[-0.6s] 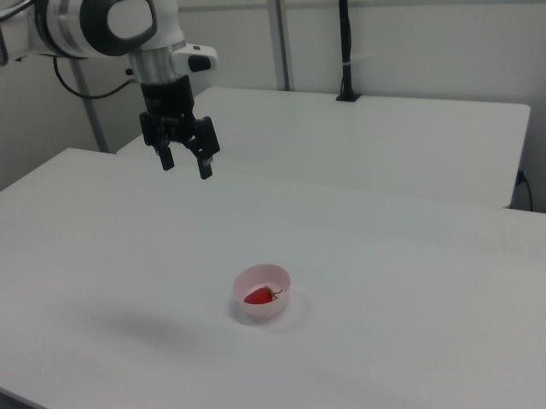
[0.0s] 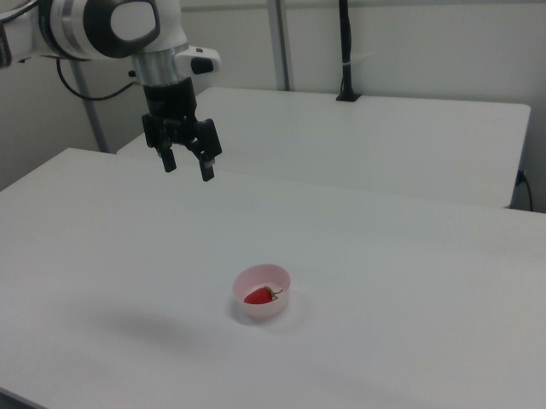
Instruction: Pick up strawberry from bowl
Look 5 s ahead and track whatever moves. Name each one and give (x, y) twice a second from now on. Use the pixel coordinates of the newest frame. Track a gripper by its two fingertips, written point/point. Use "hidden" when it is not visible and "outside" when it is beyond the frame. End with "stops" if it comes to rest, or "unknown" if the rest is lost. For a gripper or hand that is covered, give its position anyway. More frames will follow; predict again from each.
gripper: (209, 179)/(174, 171) (223, 185)/(189, 176) (253, 220)/(221, 210) (277, 268)/(250, 255) (277, 296)/(259, 284) (275, 298)/(258, 287) (274, 297)/(257, 286) (270, 291)/(254, 280) (269, 295)/(254, 283) (272, 301)/(255, 288) (268, 303)/(251, 290)

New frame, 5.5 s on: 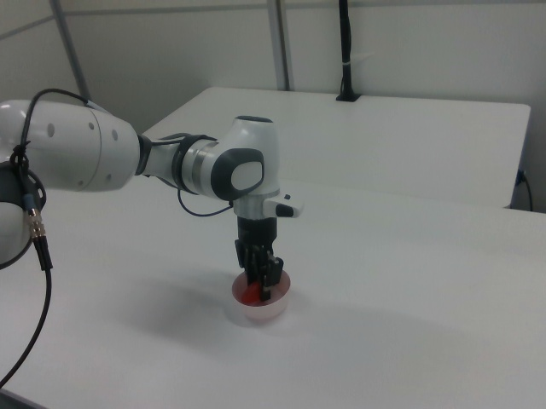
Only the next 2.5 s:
red strawberry: (253, 292) (260, 265) (296, 282) (336, 302) (365, 318) (363, 321)
gripper: (265, 300)/(254, 292) (270, 273)/(257, 266) (338, 277)/(318, 274) (380, 313)/(357, 310) (369, 272)/(327, 267) (229, 175)/(196, 174)

